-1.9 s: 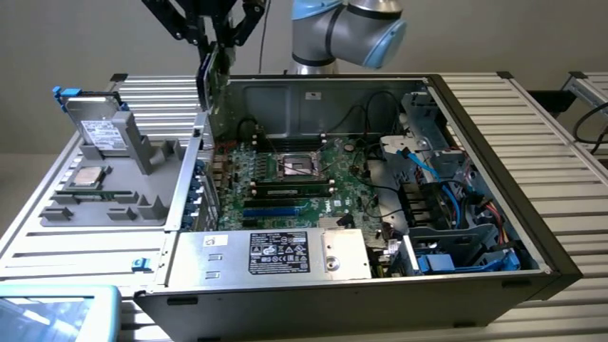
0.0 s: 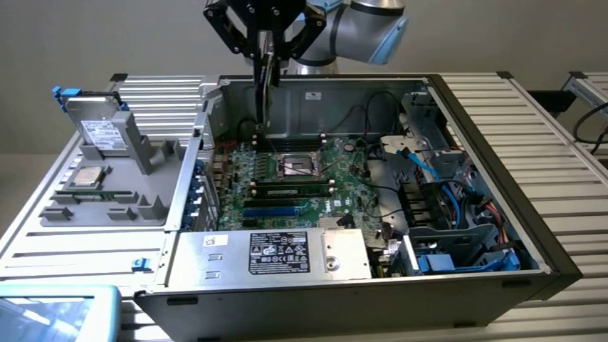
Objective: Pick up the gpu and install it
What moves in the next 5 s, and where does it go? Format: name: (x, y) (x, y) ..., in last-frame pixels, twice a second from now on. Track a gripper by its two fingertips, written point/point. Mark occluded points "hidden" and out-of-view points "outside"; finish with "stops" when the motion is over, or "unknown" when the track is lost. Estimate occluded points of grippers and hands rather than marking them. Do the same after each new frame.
graphics card: (266, 92) (276, 94) (286, 97) (295, 99) (303, 104) (308, 109) (313, 113) (314, 114) stops
gripper: (273, 80)/(259, 78) (285, 83)/(271, 83) (295, 87)/(281, 86) (302, 92)/(288, 91) (308, 97)/(294, 97) (313, 102)/(300, 102) (316, 107)/(303, 107) (318, 110)/(305, 110) (321, 112)/(308, 113) stops

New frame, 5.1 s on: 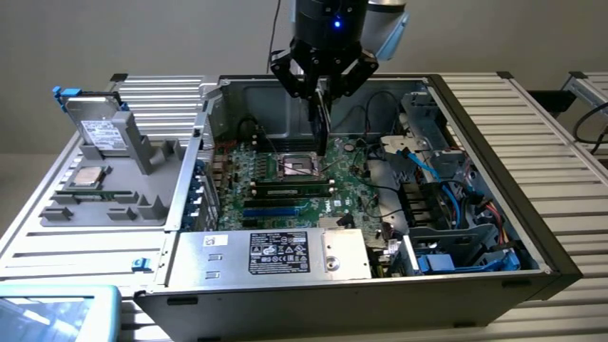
graphics card: (318, 116) (318, 116) (317, 116) (315, 115) (313, 115) (311, 114) (308, 114) (306, 115) (304, 115) stops
gripper: (323, 114)/(311, 114) (322, 113)/(309, 115) (320, 113)/(308, 115) (319, 113)/(307, 116) (317, 113)/(306, 116) (316, 113)/(305, 117) (315, 114)/(305, 118) stops

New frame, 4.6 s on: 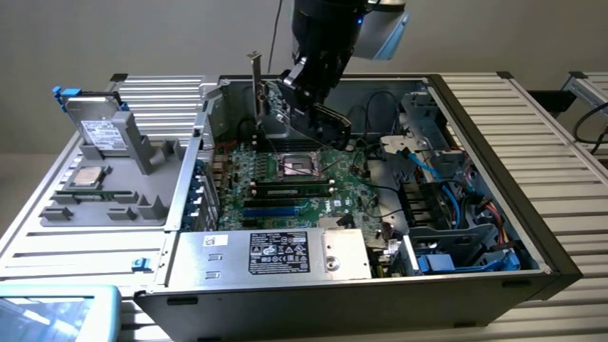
graphics card: (302, 116) (301, 118) (300, 119) (299, 121) (298, 123) (298, 125) (297, 127) stops
gripper: (311, 116)/(304, 122) (311, 117)/(304, 123) (310, 118)/(305, 125) (309, 119)/(305, 127) (308, 120)/(305, 128) (308, 122)/(306, 130) (307, 124)/(306, 132) stops

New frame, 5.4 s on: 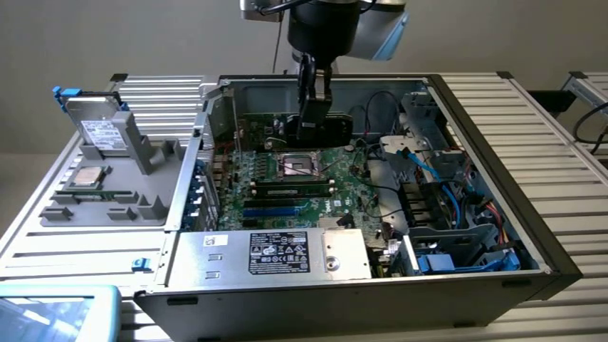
graphics card: (294, 130) (287, 132) (283, 138) (280, 145) (280, 153) (279, 160) (279, 168) (278, 172) stops
gripper: (304, 128)/(305, 136) (298, 129)/(299, 137) (293, 134)/(293, 142) (291, 142)/(292, 150) (291, 150)/(291, 159) (291, 159)/(291, 169) (290, 166)/(290, 176) (289, 168)/(290, 178) stops

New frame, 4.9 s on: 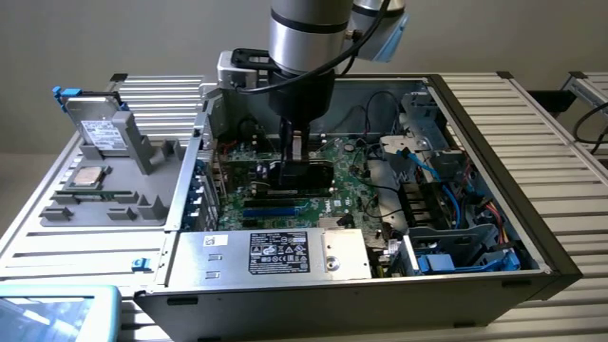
graphics card: (276, 175) (275, 175) (274, 176) (271, 177) (270, 180) (269, 182) (268, 184) (268, 186) (267, 187) stops
gripper: (288, 171)/(288, 181) (287, 171)/(287, 180) (286, 171)/(286, 180) (283, 173)/(283, 182) (281, 175)/(281, 184) (280, 177)/(281, 187) (280, 180)/(280, 189) (279, 180)/(279, 189) (279, 182)/(279, 191) stops

